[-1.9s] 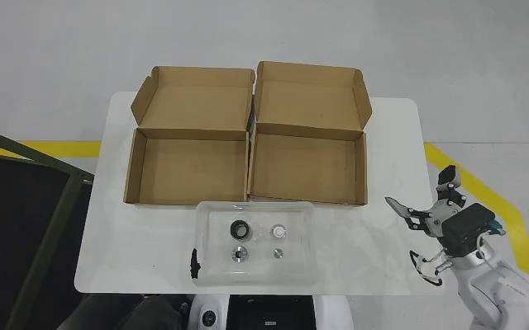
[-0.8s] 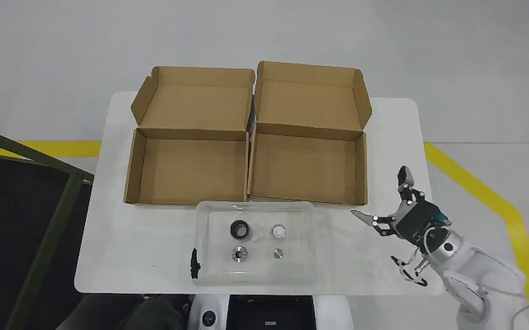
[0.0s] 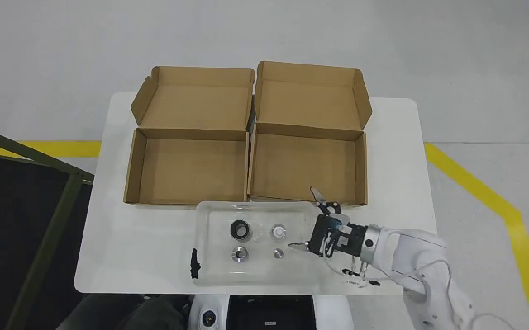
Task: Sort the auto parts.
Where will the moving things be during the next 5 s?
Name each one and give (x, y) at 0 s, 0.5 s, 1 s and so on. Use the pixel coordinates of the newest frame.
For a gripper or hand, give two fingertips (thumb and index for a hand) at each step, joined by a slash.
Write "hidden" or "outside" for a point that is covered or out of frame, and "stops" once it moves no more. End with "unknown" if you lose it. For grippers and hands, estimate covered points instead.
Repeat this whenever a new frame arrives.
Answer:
small white bottle: (279, 232) (279, 232) (279, 232) (279, 232) (279, 232) (276, 233) (266, 232) (265, 221) (276, 195) (285, 172) (281, 156)
robot's right gripper: (289, 248)/(309, 190) (272, 265)/(283, 205) (266, 269)/(274, 210) (270, 267)/(278, 210) (268, 255)/(275, 215) (267, 240)/(270, 224) (256, 247)/(258, 228) (257, 231)/(260, 209) (268, 202)/(274, 179) (280, 178)/(287, 157) (271, 160)/(278, 143)

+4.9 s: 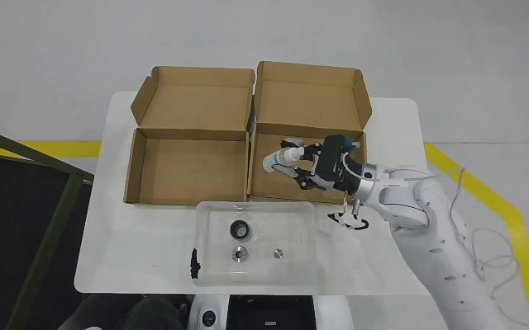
small white bottle: (282, 158) (276, 148) (274, 145) (274, 148) stops
white handheld controller: (93, 328) (104, 320) (112, 314) (117, 312) (117, 312) (101, 323) hidden hidden hidden hidden hidden
human hand: outside (88, 318)/(126, 311) (93, 315)/(129, 309) (99, 312)/(133, 306) (99, 312)/(133, 305) (85, 326)/(119, 317) outside outside outside outside outside
robot's right gripper: (274, 164)/(281, 146) (265, 149)/(273, 135) (264, 148)/(272, 135) (264, 153)/(271, 140) (262, 158)/(274, 137) (259, 161)/(278, 122) (258, 200)/(274, 145) (263, 240)/(276, 176) (268, 272)/(273, 210) (274, 273)/(276, 215) (279, 271)/(279, 218)

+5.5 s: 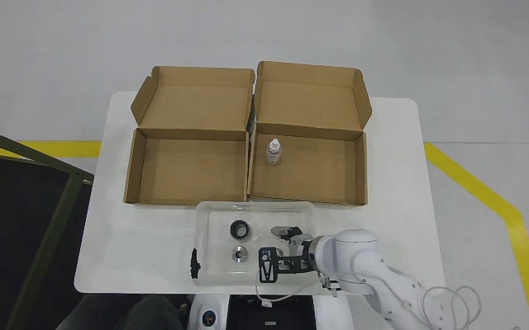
small metal plug: (279, 253) (277, 254) (276, 254) hidden hidden (269, 213) (276, 195) hidden hidden hidden hidden
white handheld controller: hidden hidden hidden hidden hidden hidden hidden (99, 328) (106, 325) (118, 321) (121, 321)
robot's right gripper: (279, 267)/(277, 226) (277, 264)/(275, 237) (272, 258)/(272, 249) (261, 252)/(261, 242) (259, 237)/(259, 226) (265, 217)/(266, 206) (267, 200)/(269, 189) (277, 179)/(279, 169) (283, 167)/(285, 158) (286, 166)/(289, 159) (285, 170)/(288, 162)

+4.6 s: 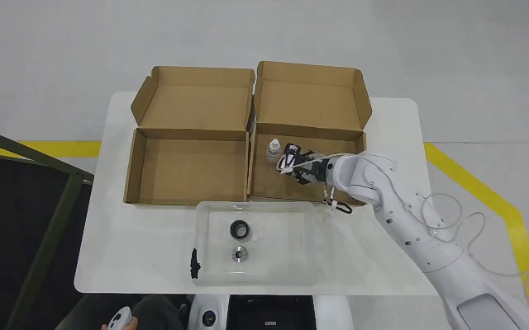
black cylindrical sleeve: (241, 230) (241, 230) (241, 230) (241, 230) (241, 230) (241, 230) (240, 230) (240, 230) (237, 230) (228, 228) (217, 223)
white handheld controller: (120, 320) (122, 322) (109, 328) hidden hidden hidden hidden hidden hidden hidden hidden
robot's right gripper: (286, 167)/(289, 160) (283, 174)/(289, 158) (282, 172)/(292, 146) (261, 211)/(272, 168) (238, 242)/(242, 195) (232, 251)/(233, 210) (236, 244)/(237, 208) (237, 243)/(238, 211) (234, 240)/(235, 216) (226, 242)/(226, 215) (215, 237)/(216, 207)

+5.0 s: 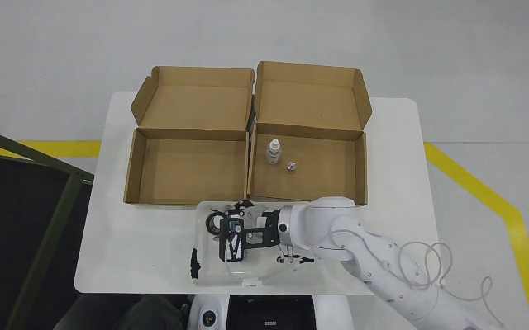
black cylindrical sleeve: (217, 223) (212, 199) (215, 166) hidden hidden hidden hidden hidden hidden (226, 162) (226, 162)
white handheld controller: hidden hidden (44, 314) (58, 296) (68, 294) (72, 299) (69, 301) (57, 309) (36, 326) hidden hidden
human hand: outside outside (25, 323)/(64, 305) (41, 300)/(77, 288) (51, 298)/(86, 286) (55, 304)/(89, 291) (52, 304)/(87, 292) (42, 313)/(75, 302) (22, 328)/(54, 322) outside outside
robot's right gripper: (215, 237)/(216, 207) (209, 213)/(212, 184) (210, 180)/(215, 154) (211, 163)/(217, 139) (213, 160)/(219, 138) (213, 169)/(220, 147) (217, 169)/(224, 147) (209, 173)/(217, 142) (203, 200)/(208, 160) (210, 240)/(212, 196) (225, 264)/(225, 224)

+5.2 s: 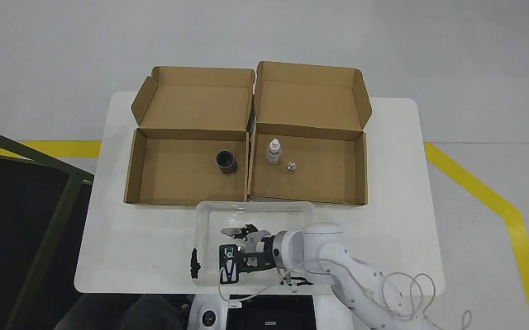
silver metal bushing: (240, 254) (240, 254) (239, 254) (234, 252) (228, 245) (231, 222) (235, 203) (240, 194) (239, 191) (231, 183) hidden
robot's right gripper: (227, 266)/(227, 227) (235, 266)/(235, 229) (237, 264)/(236, 232) (232, 258)/(232, 244) (217, 256)/(217, 240) (216, 237)/(218, 219) (228, 206)/(233, 188) (231, 201)/(236, 183) (231, 197)/(236, 181) (218, 189)/(222, 174) (213, 184)/(216, 170)

